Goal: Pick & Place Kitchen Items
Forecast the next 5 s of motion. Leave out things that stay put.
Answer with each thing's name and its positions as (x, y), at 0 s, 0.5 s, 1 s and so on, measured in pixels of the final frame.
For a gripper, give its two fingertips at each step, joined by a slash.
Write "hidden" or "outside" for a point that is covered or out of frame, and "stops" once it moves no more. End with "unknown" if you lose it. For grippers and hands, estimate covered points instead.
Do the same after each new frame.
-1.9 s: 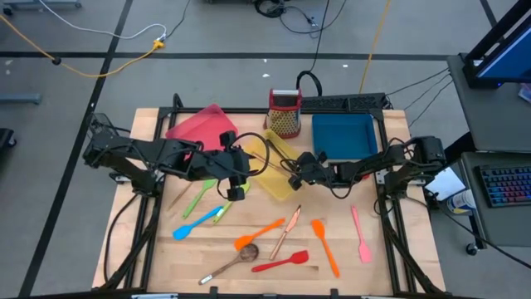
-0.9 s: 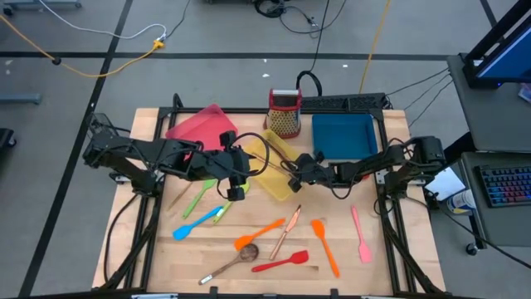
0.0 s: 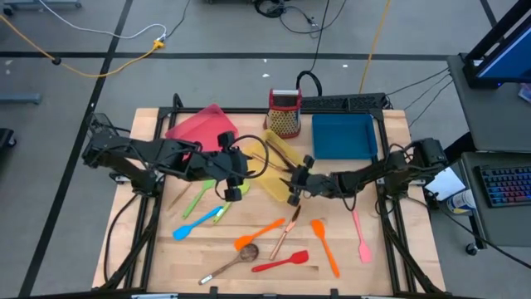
copper table knife: (285, 233) (285, 233) (285, 233) (285, 233) (289, 233) (295, 233) (301, 233) (304, 231) (300, 227) stops
orange spatula: (325, 246) (325, 246) (325, 246) (325, 246) (327, 248) (330, 251) (333, 254) stops
robot's left gripper: (252, 158)/(254, 170) (233, 147)/(235, 159) (233, 145)/(235, 157) stops
robot's right gripper: (279, 179)/(282, 172) (278, 208)/(278, 199) (286, 234)/(282, 224) (286, 240)/(281, 231) (286, 234)/(284, 231) (298, 233)/(297, 231) (308, 234)/(307, 231) (304, 229)/(303, 224) (299, 231)/(297, 224) (291, 234)/(288, 224) (289, 243)/(284, 234)

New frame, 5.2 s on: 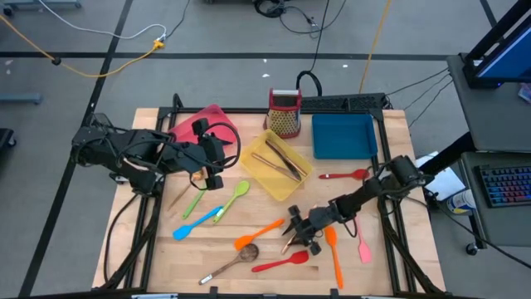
copper table knife: (299, 229) (300, 229) (300, 228) (300, 228) (300, 228) (299, 225) (299, 221) (297, 205) (290, 183) (278, 170) (276, 167)
robot's right gripper: (290, 244)/(285, 235) (286, 244)/(281, 236) (291, 244)/(286, 236) (292, 241)/(288, 237) (287, 237)/(286, 235) (284, 238)/(282, 236) (282, 233)/(280, 230) (277, 215)/(276, 212) (273, 177)/(273, 174) (256, 164)/(257, 161) (258, 152)/(259, 150)

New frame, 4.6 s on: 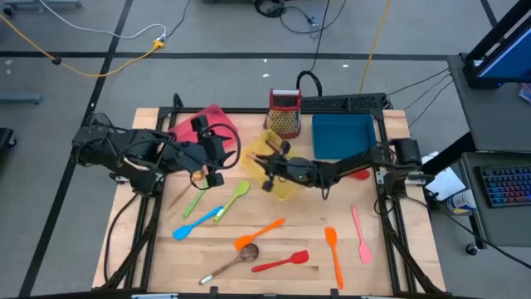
robot's left gripper: (231, 137)/(235, 149) (231, 137)/(234, 149) (231, 137)/(234, 149) (231, 137)/(234, 149) (231, 137)/(234, 149) (222, 139)/(226, 151) (206, 146)/(211, 156) (203, 165)/(209, 173) (216, 189)/(221, 197) (211, 199)/(215, 207) (210, 207)/(212, 215)
robot's right gripper: (255, 158)/(256, 156) (258, 153)/(260, 151) (257, 155)/(259, 153) (260, 158)/(262, 155) (257, 155)/(259, 151) (252, 156)/(256, 147) (252, 162)/(255, 152) (256, 167)/(258, 157) (255, 169)/(258, 160) (258, 178)/(260, 168) (258, 179)/(260, 169)

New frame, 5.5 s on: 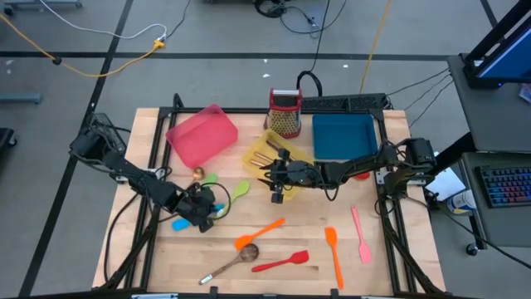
blue spatula: (197, 217) (200, 213) (200, 216) (201, 219) (204, 219) (212, 220) (213, 221) (214, 220) (216, 219) (214, 209) (207, 181)
lime green spoon: (232, 200) (232, 200) (233, 201) (234, 203) (237, 204) (243, 207) (243, 207) (244, 208) stops
robot's left gripper: (213, 206)/(214, 208) (218, 205)/(219, 207) (215, 210)/(217, 214) (217, 210)/(218, 212) (223, 210)/(224, 214) (226, 212)/(228, 216) (230, 217)/(230, 219) (231, 221)/(232, 223) (234, 220)/(234, 222) (232, 204)/(232, 205) (225, 170)/(226, 171)

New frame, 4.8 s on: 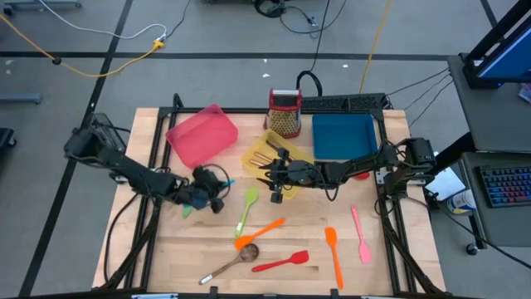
blue spatula: (210, 194) (202, 160) (198, 144) (199, 139) stops
robot's left gripper: (227, 184)/(227, 185) (218, 147)/(219, 148) (212, 129)/(213, 130) (213, 126)/(215, 127) (212, 123)/(215, 125) (213, 120)/(215, 121) (228, 125)/(230, 128) (227, 155)/(228, 159) (224, 173)/(225, 176) (229, 182)/(230, 186) (241, 208)/(240, 212)
robot's right gripper: (257, 178)/(259, 168) (257, 178)/(259, 168) (257, 178)/(259, 168) (257, 178)/(259, 168) (257, 178)/(259, 168) (257, 178)/(259, 169) (257, 178)/(259, 168) (257, 178)/(259, 169) (260, 207)/(258, 198) (270, 232)/(266, 223) (274, 232)/(271, 223)

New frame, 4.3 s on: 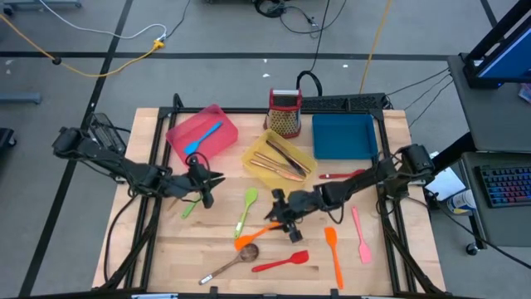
orange silicone spoon: (258, 234) (258, 234) (258, 234) (258, 234) (258, 234) (258, 235) (257, 236) (256, 238) (258, 232) (259, 224) (260, 217)
robot's left gripper: (224, 175)/(225, 179) (239, 204)/(239, 208) (242, 200)/(242, 204) (242, 202)/(242, 207) (242, 202)/(242, 207) (241, 203)/(241, 207) (240, 214)/(239, 218) (247, 212)/(244, 224) (253, 219)/(251, 229) stops
robot's right gripper: (268, 229)/(264, 219) (274, 231)/(271, 222) (273, 231)/(271, 222) (277, 226)/(276, 216) (281, 225)/(280, 216) (277, 233)/(276, 224) (278, 237)/(277, 230) (279, 232)/(278, 230) (275, 230)/(274, 227) (272, 222)/(272, 220) (271, 214)/(271, 212)

